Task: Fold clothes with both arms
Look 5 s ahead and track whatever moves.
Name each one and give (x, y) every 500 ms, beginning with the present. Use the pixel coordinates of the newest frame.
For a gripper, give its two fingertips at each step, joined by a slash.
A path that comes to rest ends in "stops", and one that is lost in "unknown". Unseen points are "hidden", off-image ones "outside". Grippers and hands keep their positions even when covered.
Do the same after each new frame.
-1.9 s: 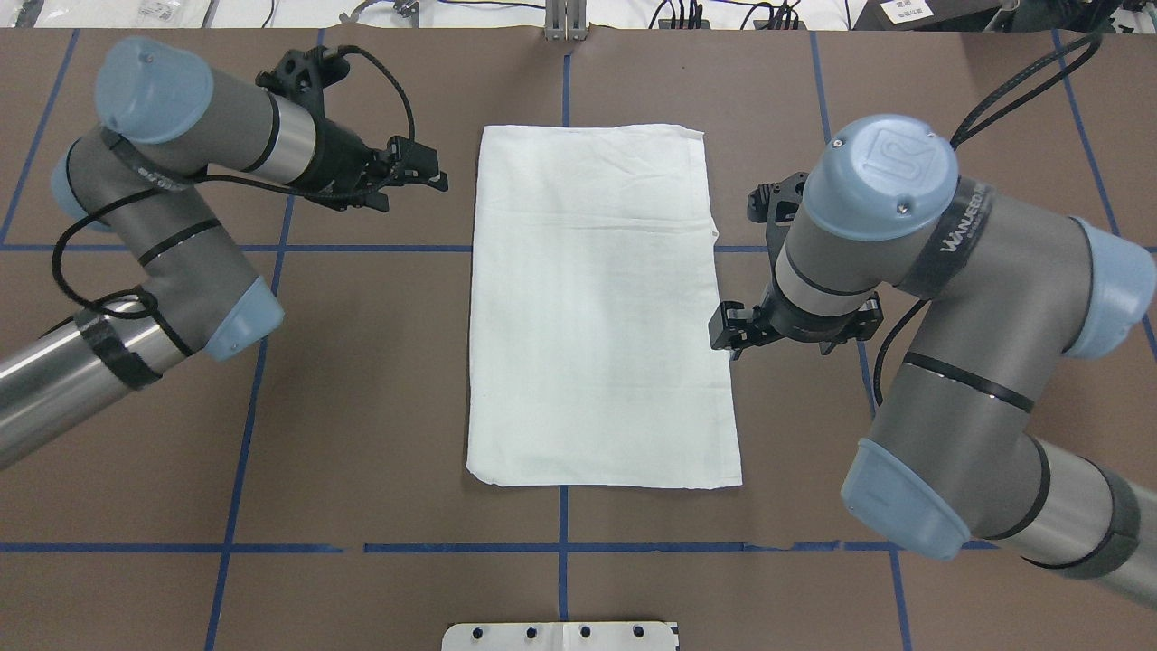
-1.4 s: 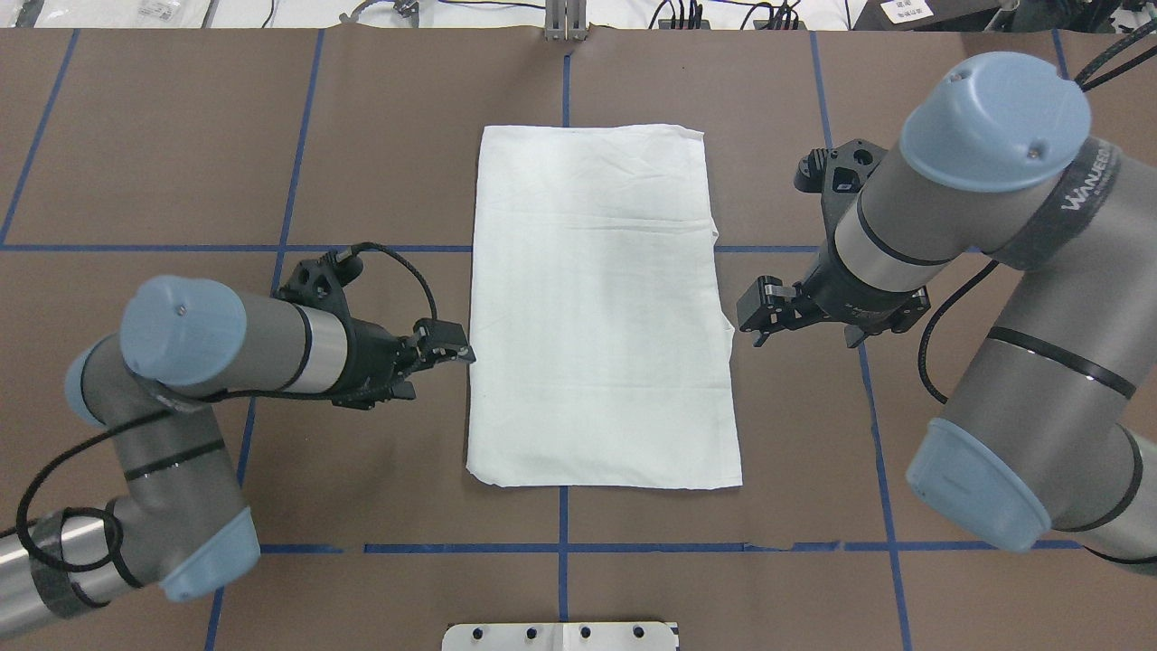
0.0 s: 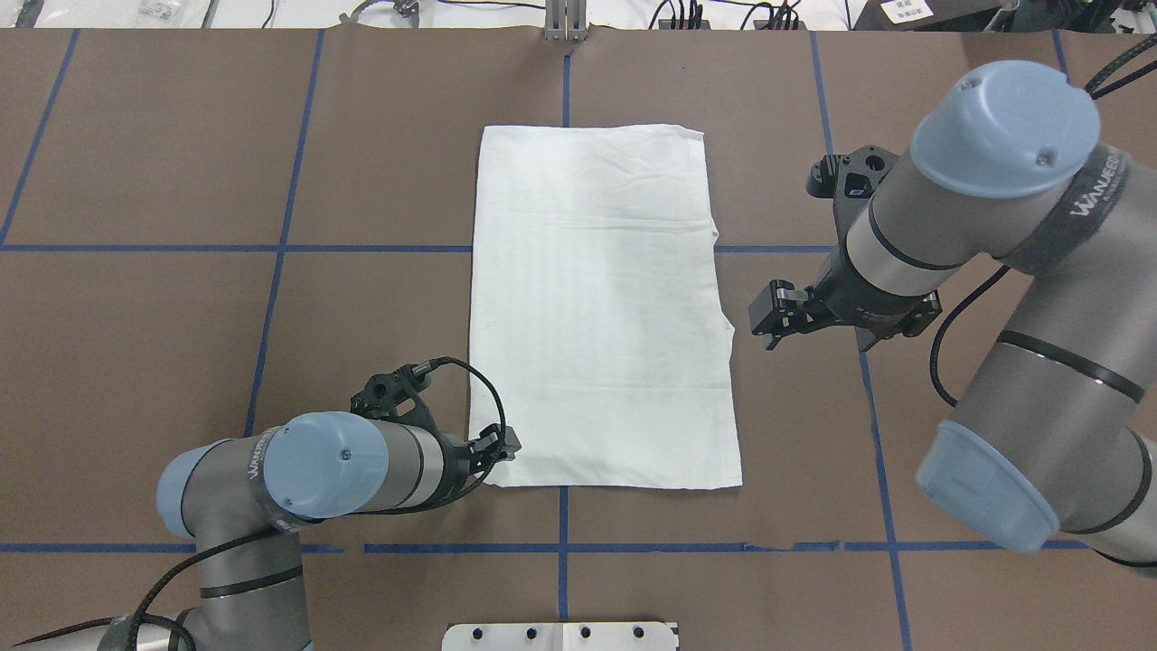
robot's left gripper: (457, 482)/(511, 452) (462, 476)/(507, 450) (469, 472)/(504, 452) (475, 466)/(506, 447) (482, 462)/(505, 448) (499, 453)/(501, 452) (507, 447)/(508, 446) (504, 434)/(506, 434) stops
robot's right gripper: (769, 342)/(854, 343) (769, 343)/(854, 343) (770, 343)/(855, 344) (775, 345)/(861, 346) (774, 346)/(860, 347) (762, 347)/(848, 361) (723, 380)/(800, 413) (710, 435)/(778, 474) (687, 468)/(752, 510) (674, 462)/(735, 505) (659, 451)/(716, 494)

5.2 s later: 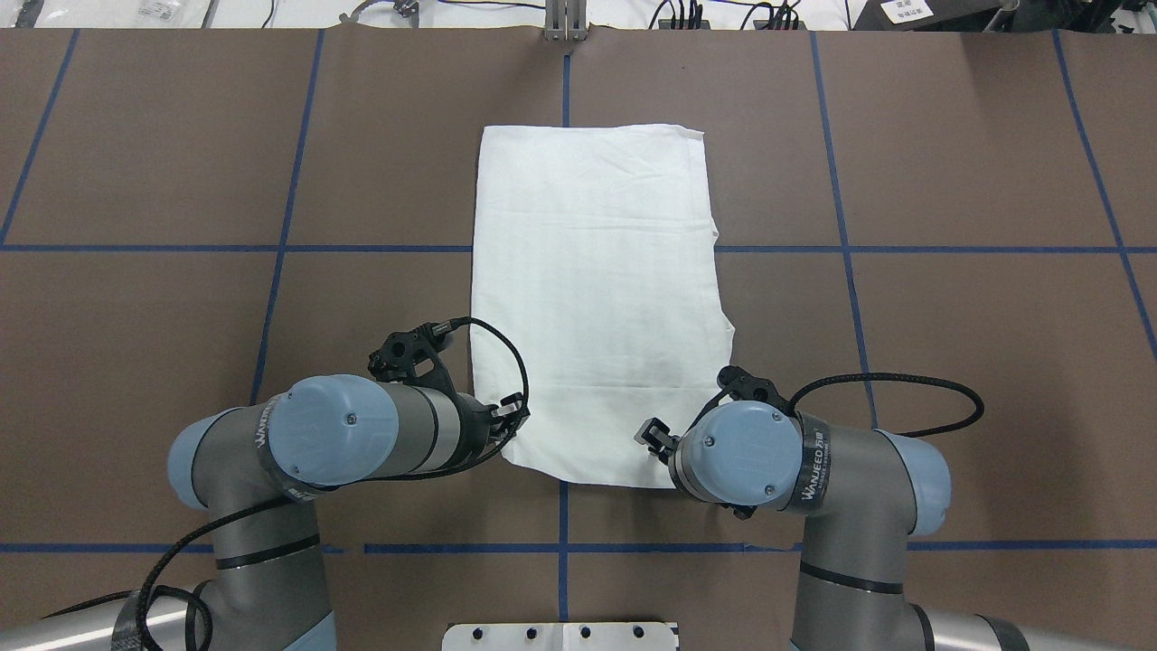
white folded garment: (598, 309) (598, 309) (598, 309) (598, 309) (599, 309) (601, 309) (606, 312) (605, 311) (600, 339) (585, 435) (579, 451)
robot's left gripper: (510, 429)/(511, 428) (509, 429)/(511, 428) (509, 427)/(511, 426) (509, 426)/(510, 426) (509, 426)/(510, 425) (509, 425)/(510, 425) (508, 425)/(510, 425) (512, 425)/(513, 424) (513, 442)/(515, 441) (515, 563)/(516, 562) (494, 609)/(496, 608)
robot's right gripper: (658, 450)/(715, 492) (661, 449)/(718, 492) (666, 451)/(718, 491) (668, 452)/(720, 492) (673, 461)/(712, 490) (673, 464)/(708, 490) (678, 471)/(682, 475) (669, 460)/(674, 464) (667, 468)/(672, 472) (649, 569)/(656, 573) (654, 568)/(660, 573)

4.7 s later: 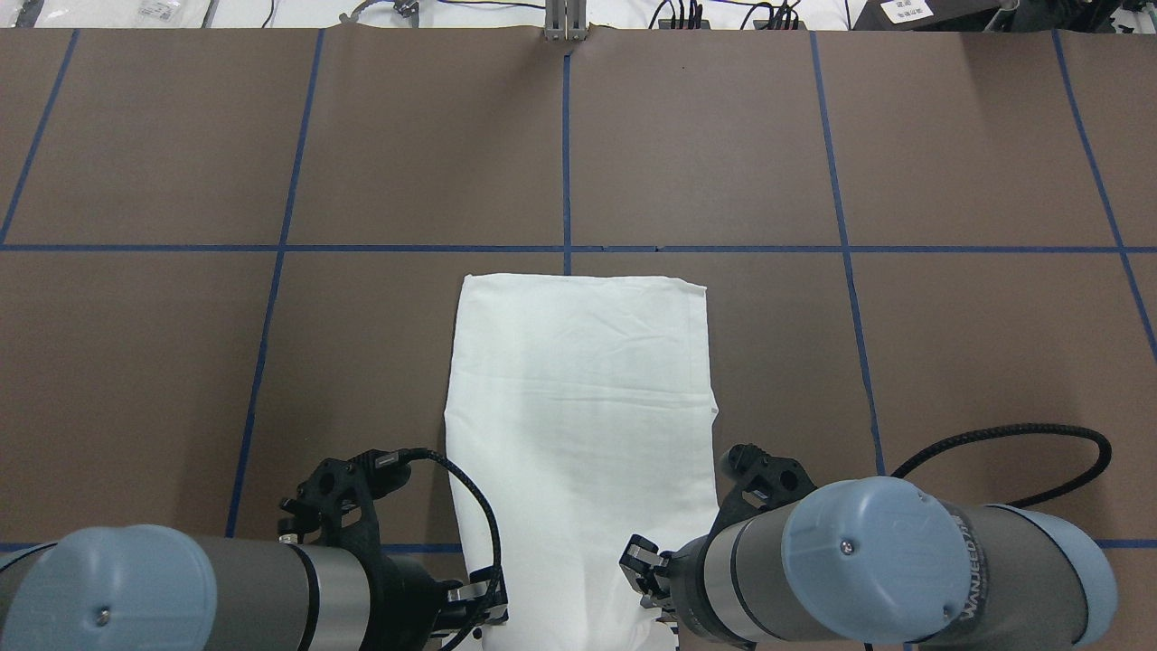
white folded garment: (580, 468) (579, 442) (578, 416) (577, 394) (576, 384) (573, 376) (570, 368) stops
robot's left gripper: (503, 603)/(505, 602) (497, 572)/(499, 571) (502, 403)/(504, 402) (486, 334)/(487, 333) (486, 328)/(487, 327) (478, 309)/(480, 308) (477, 300)/(479, 299) (452, 285)/(491, 260) (426, 272)/(483, 236) (396, 246)/(457, 218) (391, 246)/(451, 219)
robot's right gripper: (648, 594)/(654, 599) (661, 525)/(667, 530) (660, 432)/(666, 436) (664, 361)/(669, 365) (642, 320)/(647, 324) (639, 309)/(644, 312) (632, 301)/(637, 305) (633, 272)/(664, 298) (626, 260)/(683, 304) (632, 270)/(691, 304) (633, 272)/(686, 301)

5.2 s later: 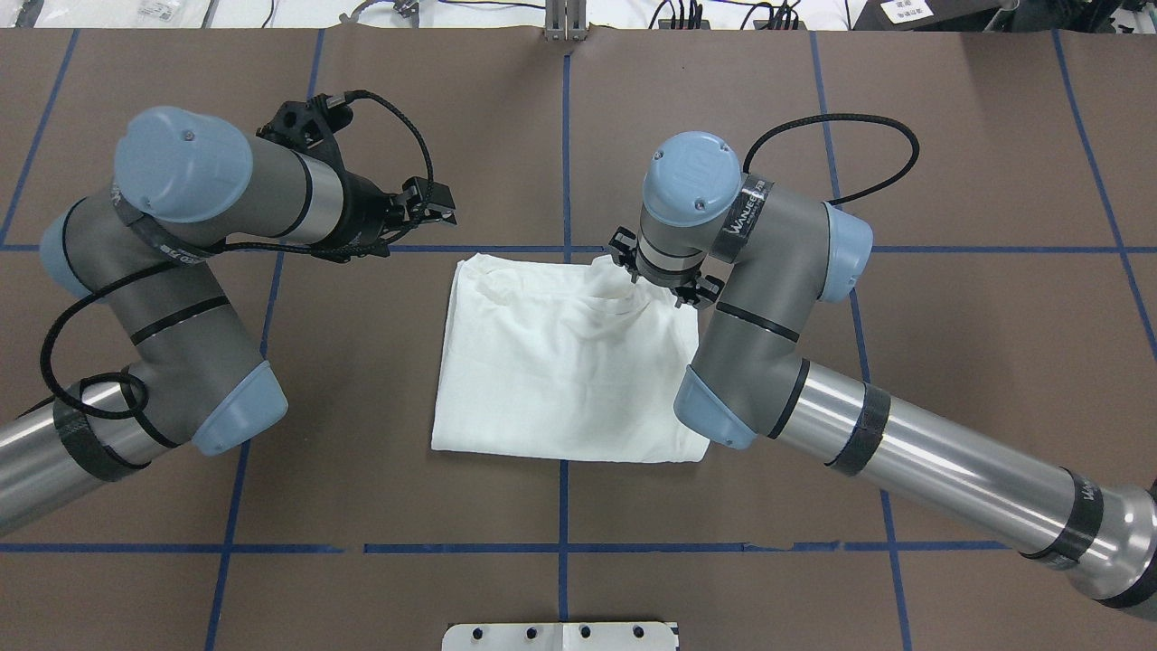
white folded garment: (569, 360) (569, 360) (569, 360) (569, 360) (570, 360) (571, 360) (572, 360) (575, 359) (592, 351) (606, 345) (606, 345)
robot's left gripper: (390, 246)/(451, 219) (390, 246)/(451, 218) (391, 247)/(452, 219) (392, 246)/(452, 219) (392, 247)/(452, 220) (391, 248)/(452, 220) (391, 248)/(451, 221) (391, 248)/(451, 221) (393, 248)/(453, 221) (392, 243)/(452, 215) (351, 197)/(414, 176)
robot's right gripper: (637, 277)/(680, 301) (631, 280)/(670, 300) (637, 293)/(661, 305) (646, 302)/(650, 304) (646, 298)/(657, 304) (651, 283)/(667, 291) (655, 279)/(665, 284) (678, 281)/(679, 282) (707, 276)/(708, 276) (718, 243)/(737, 255) (805, 129)/(873, 154)

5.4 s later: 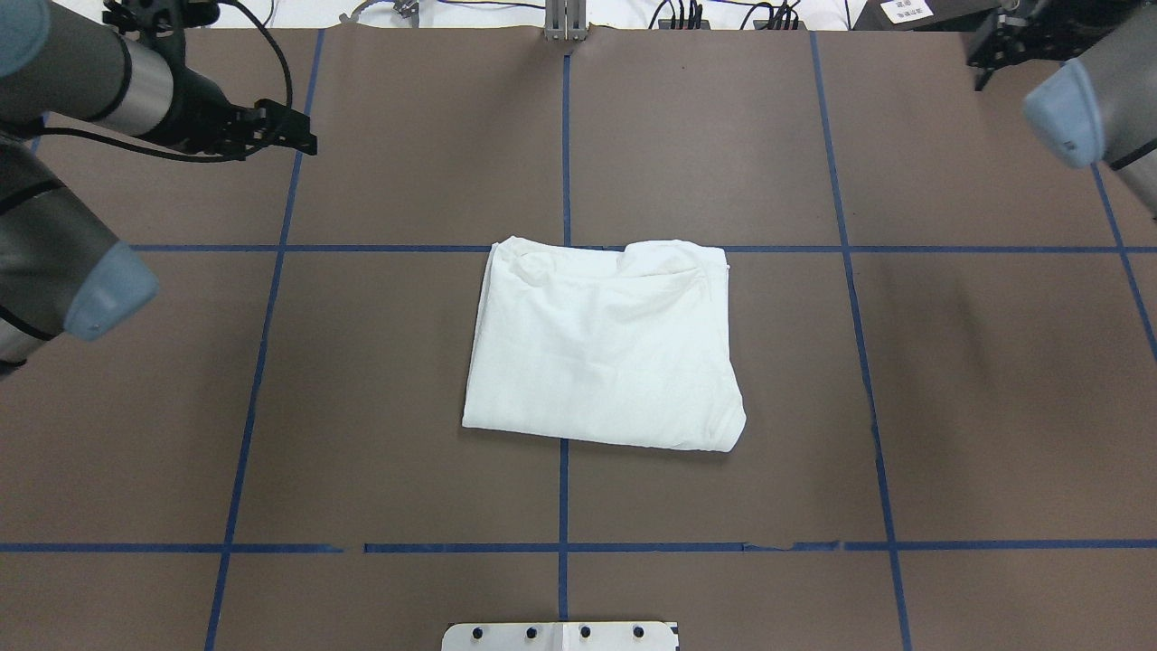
robot's left gripper: (244, 151)/(310, 147) (25, 117)/(96, 140) outside outside outside outside outside outside outside outside outside
robot's right gripper: (989, 87)/(1071, 94) outside outside outside outside outside outside outside stops

